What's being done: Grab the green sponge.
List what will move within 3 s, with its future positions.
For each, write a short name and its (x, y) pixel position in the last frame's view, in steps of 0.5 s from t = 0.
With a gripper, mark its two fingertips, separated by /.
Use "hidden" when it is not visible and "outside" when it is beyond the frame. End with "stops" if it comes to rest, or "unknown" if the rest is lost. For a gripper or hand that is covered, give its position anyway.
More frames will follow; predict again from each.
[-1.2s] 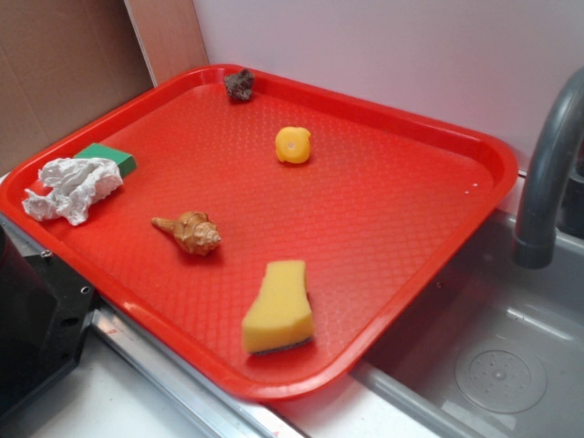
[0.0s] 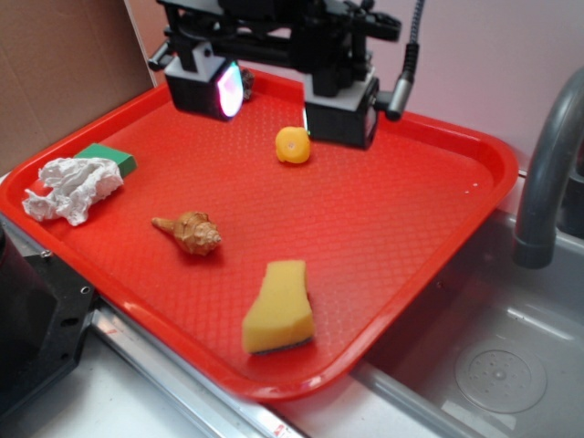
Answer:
yellow sponge with green scouring side: (279, 308) (279, 308) (280, 310) (269, 316) (249, 325) (228, 214) (206, 102)
robot's right gripper: (234, 131)/(333, 150) (236, 132)/(335, 149) (271, 274)/(359, 279) (282, 329)/(368, 343) (235, 329)/(315, 349) (271, 322)/(317, 338) (228, 117)/(257, 134)

